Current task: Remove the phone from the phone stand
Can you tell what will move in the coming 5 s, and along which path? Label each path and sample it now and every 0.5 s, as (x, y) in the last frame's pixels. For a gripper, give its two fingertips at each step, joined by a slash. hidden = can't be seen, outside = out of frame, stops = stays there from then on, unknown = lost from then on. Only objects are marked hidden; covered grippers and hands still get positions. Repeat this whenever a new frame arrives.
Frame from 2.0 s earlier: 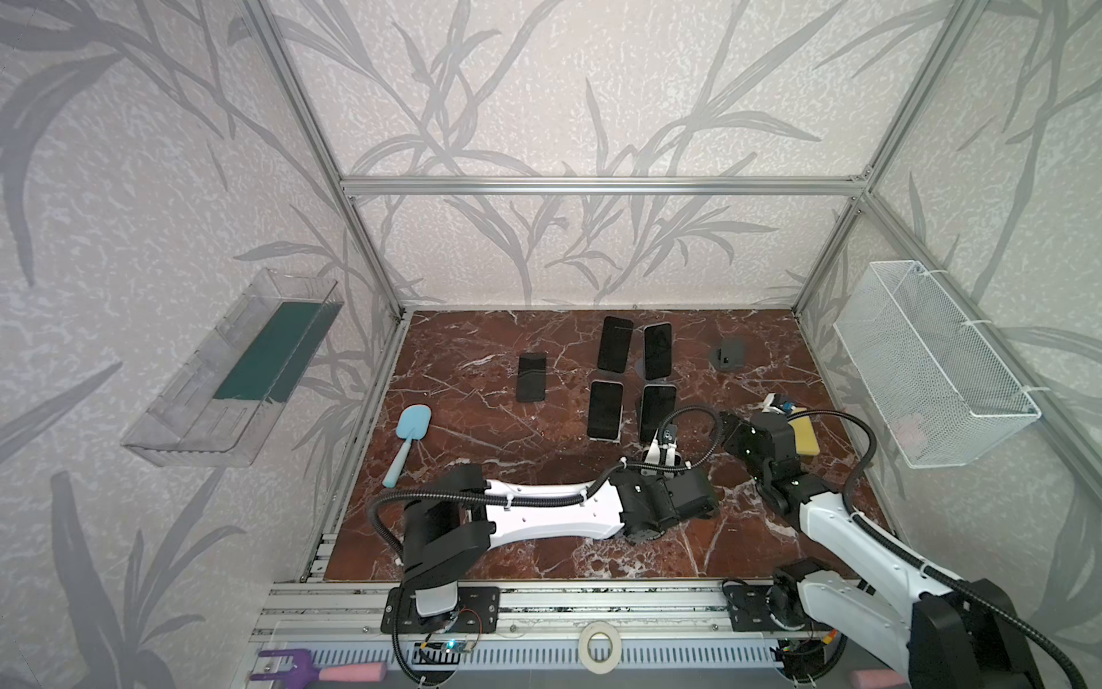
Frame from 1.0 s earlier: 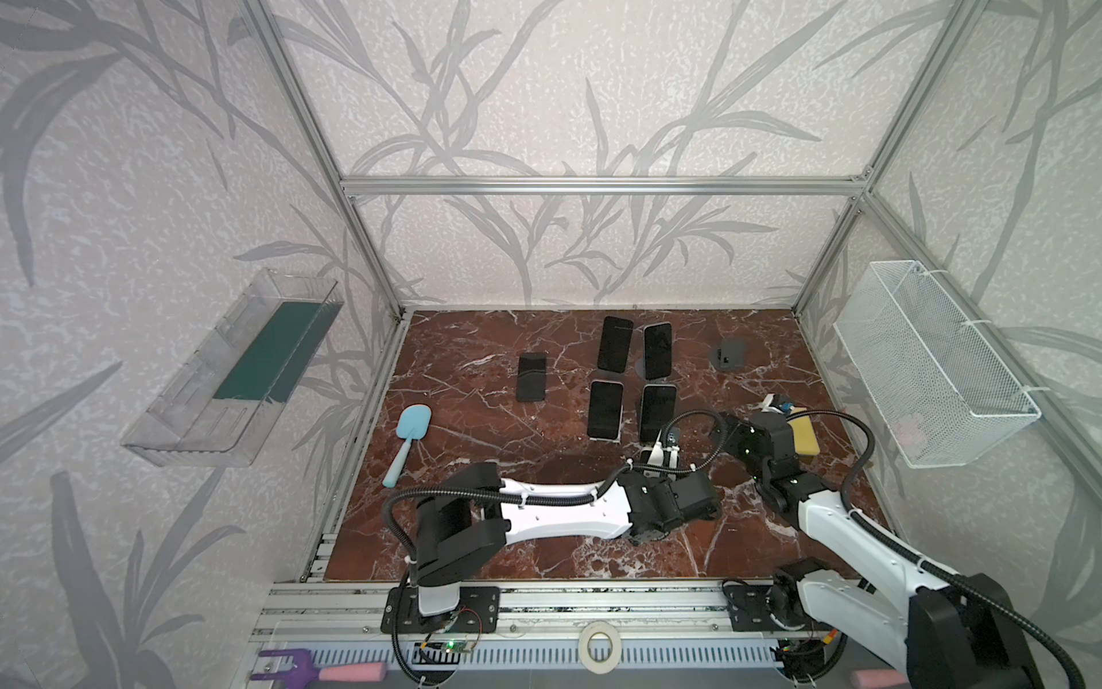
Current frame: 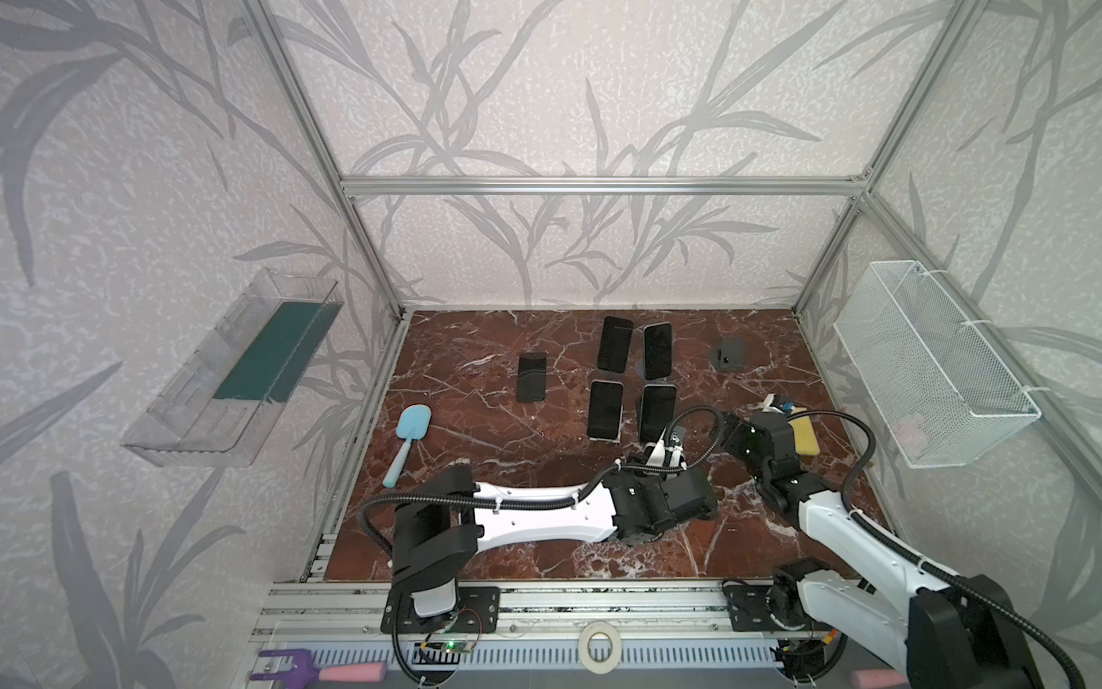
black smartphone: (644, 481) (635, 472) (590, 431) (544, 390) (504, 365) (490, 369) (492, 376) stops
robot's left gripper: (647, 460)/(680, 474) (645, 446)/(679, 461) (588, 398)/(621, 407) (530, 359)/(564, 363) (488, 338)/(517, 336) (474, 358)/(501, 355) (481, 367)/(506, 364) (485, 365)/(511, 362) (490, 374)/(515, 371) stops

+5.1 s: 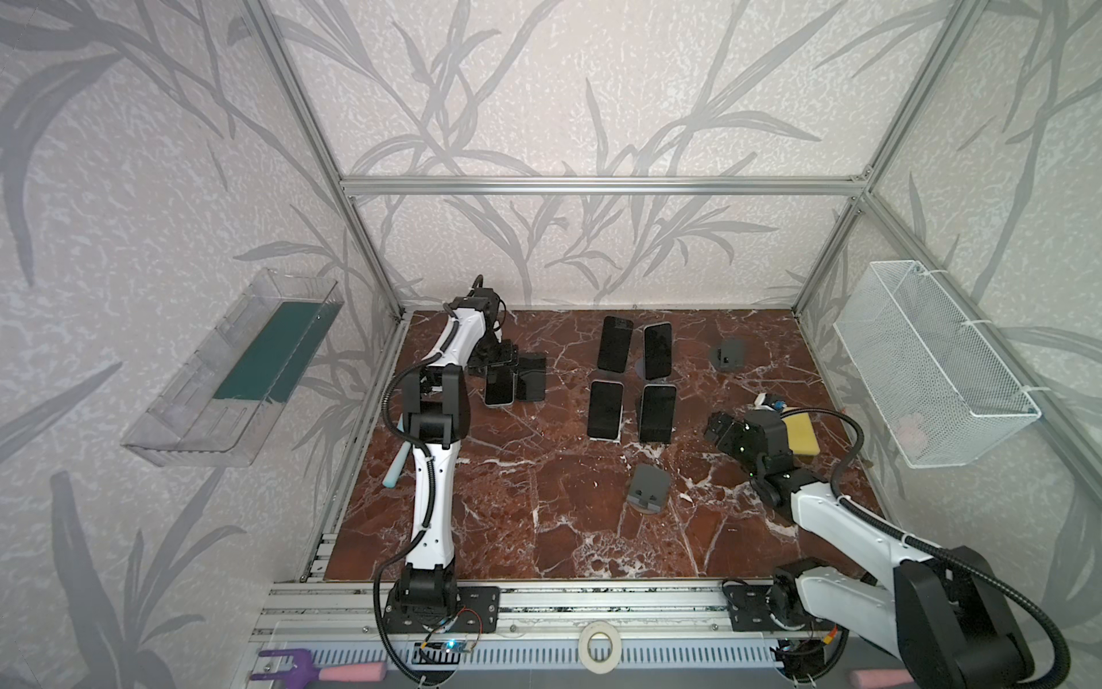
robot's left gripper: (491, 375)/(518, 371) (487, 345)/(518, 342) (500, 350)/(535, 345) (498, 353)/(530, 342) (499, 354)/(530, 342) (505, 355)/(535, 343) stops
robot's right gripper: (712, 413)/(745, 432) (717, 412)/(751, 433) (702, 392)/(744, 407) (634, 454)/(679, 460) (626, 458)/(671, 466) (637, 466)/(682, 473) (636, 470)/(681, 473) (629, 478)/(668, 486) (637, 489)/(677, 490) (628, 493)/(663, 491) (636, 488)/(667, 489)

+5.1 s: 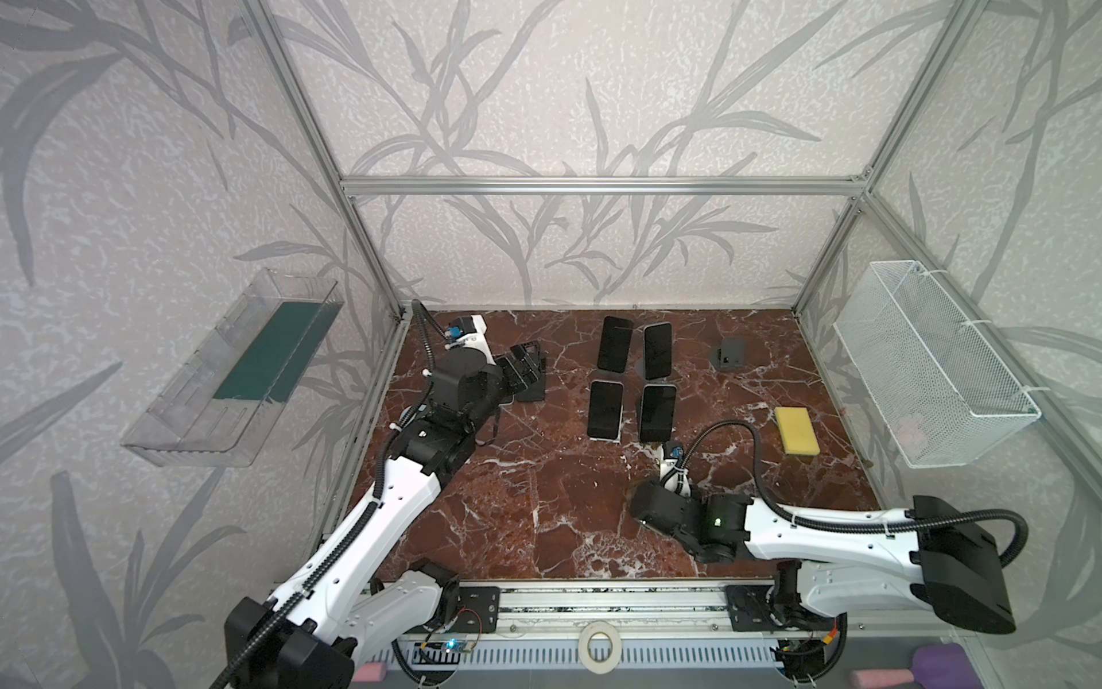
dark grey phone stand: hidden hidden hidden (711, 374) (700, 345) stops
robot's left gripper: (509, 356)/(539, 343) (510, 355)/(539, 343) (512, 355)/(541, 343) (517, 358)/(545, 345) (518, 358)/(547, 345) (521, 361)/(550, 348) (522, 359)/(550, 348) (529, 359)/(558, 348) (531, 353)/(561, 345) (523, 354)/(557, 352) (536, 352)/(566, 350)
robot's right gripper: (636, 488)/(667, 489) (652, 472)/(683, 469) (699, 443)/(731, 444) (705, 371)/(736, 374) (690, 331)/(716, 332) (684, 325)/(709, 327) (681, 330)/(710, 333) (695, 297)/(728, 303) (669, 391)/(705, 390) (667, 395)/(704, 391) (669, 386)/(706, 381)

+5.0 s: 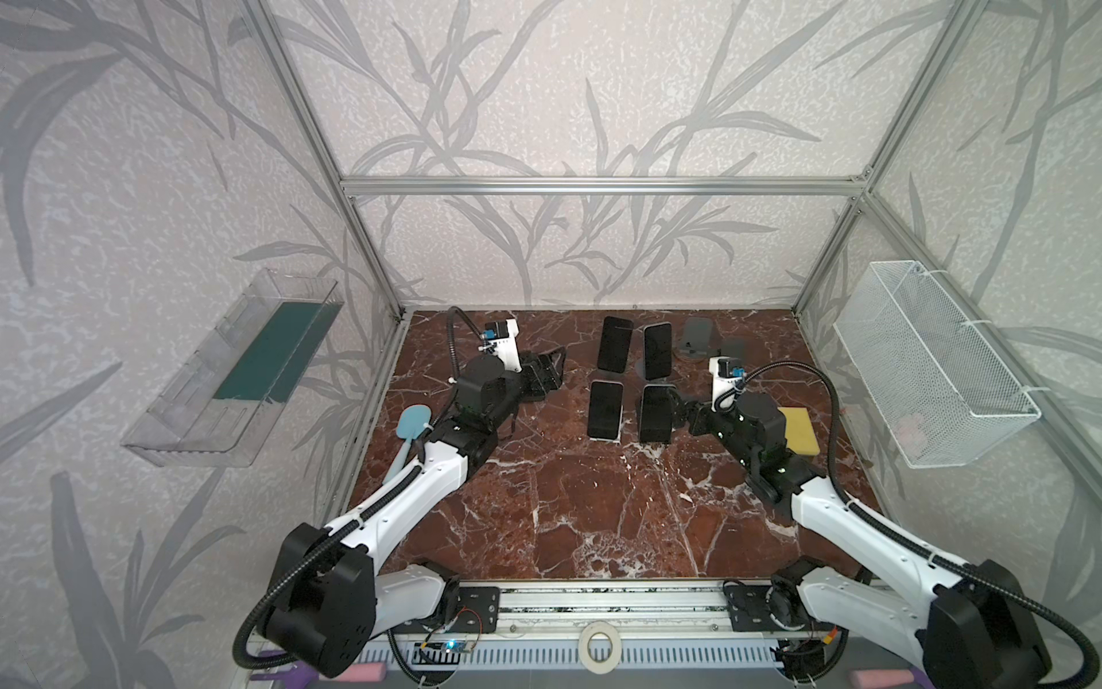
robot's left gripper: (536, 352)/(566, 350) (560, 358)/(589, 355) (569, 370)/(600, 369) (587, 388)/(625, 394) (590, 389)/(631, 394) (596, 382)/(635, 387) (594, 380)/(633, 385) (590, 382)/(631, 387) stops
robot's right gripper: (669, 386)/(706, 381) (684, 393)/(720, 392) (700, 395)/(737, 398) (697, 402)/(732, 406) stops

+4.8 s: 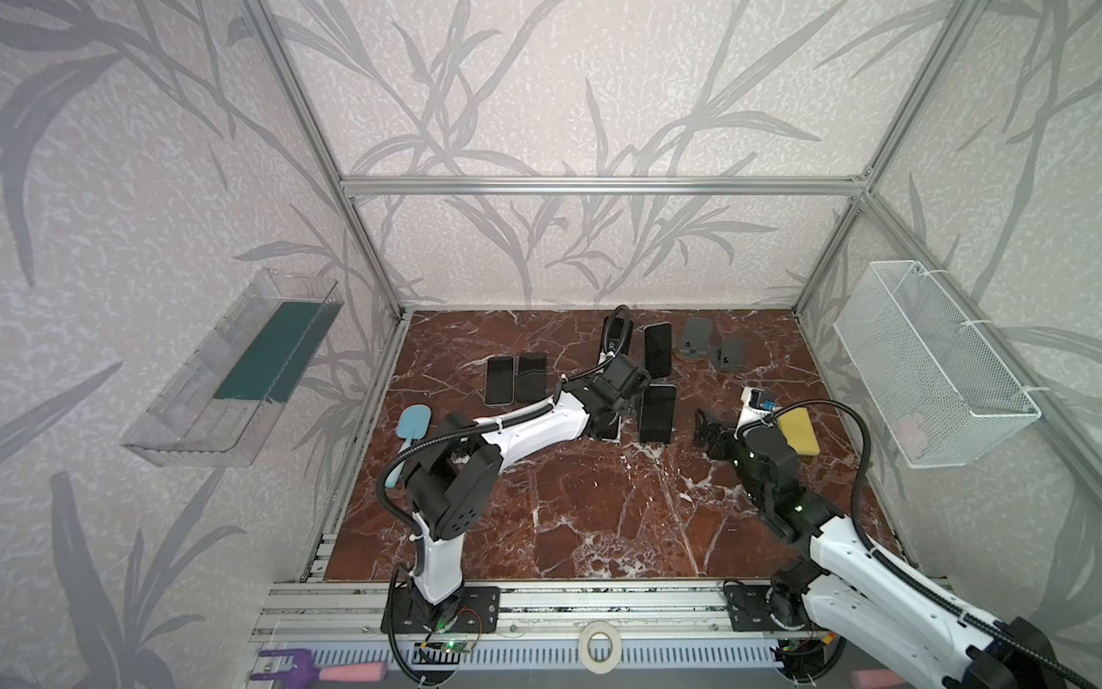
black smartphone: (604, 410) (603, 407) (601, 403) (563, 391) (499, 405) (496, 419) (493, 433) (494, 441) stops
robot's left gripper: (593, 385)/(623, 389) (596, 383)/(625, 389) (592, 378)/(622, 384) (549, 365)/(581, 368) (480, 382)/(512, 378) (454, 388)/(486, 384) (479, 407)/(507, 404) (486, 416)/(513, 414) (488, 428)/(515, 427) stops

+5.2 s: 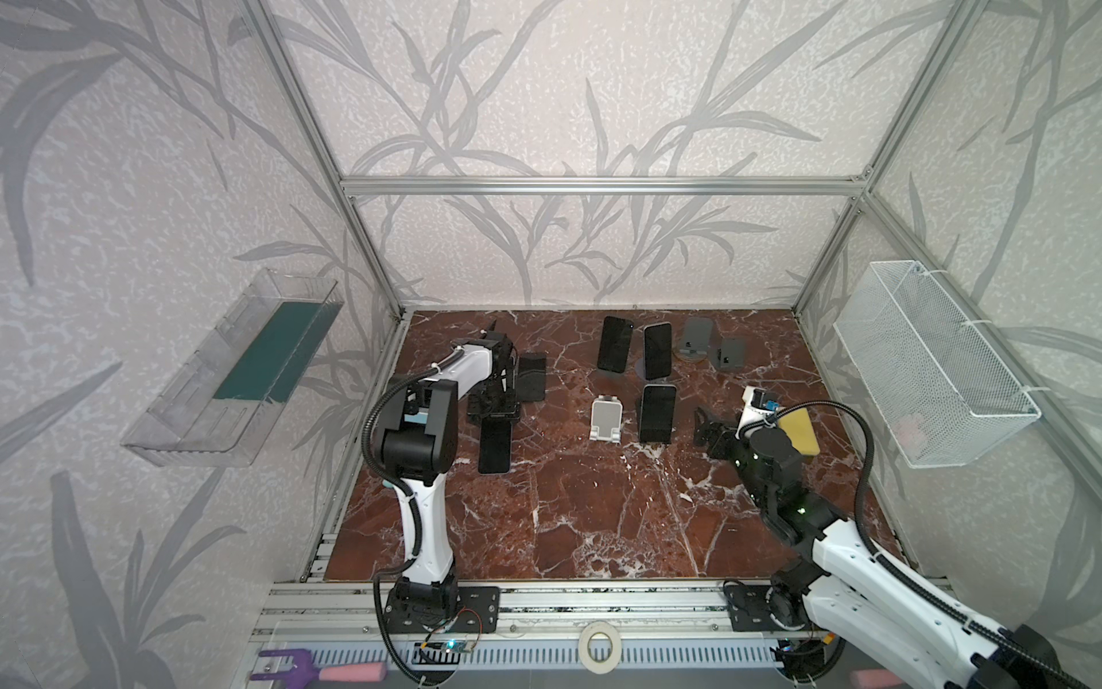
robot's left gripper: (486, 426)/(515, 425) (486, 421)/(514, 423) (487, 416)/(515, 417) (491, 410)/(519, 410) (510, 371)/(541, 373) (482, 333)/(524, 333) (467, 361)/(508, 351) (482, 366)/(518, 355) (489, 367)/(525, 357) stops
robot's right gripper: (697, 405)/(734, 411) (698, 405)/(734, 410) (697, 405)/(734, 410) (697, 405)/(734, 410) (700, 404)/(736, 410) (700, 405)/(738, 410) (695, 394)/(738, 399) (645, 398)/(688, 402) (639, 386)/(682, 388) (634, 386)/(675, 388) (637, 384)/(672, 386)

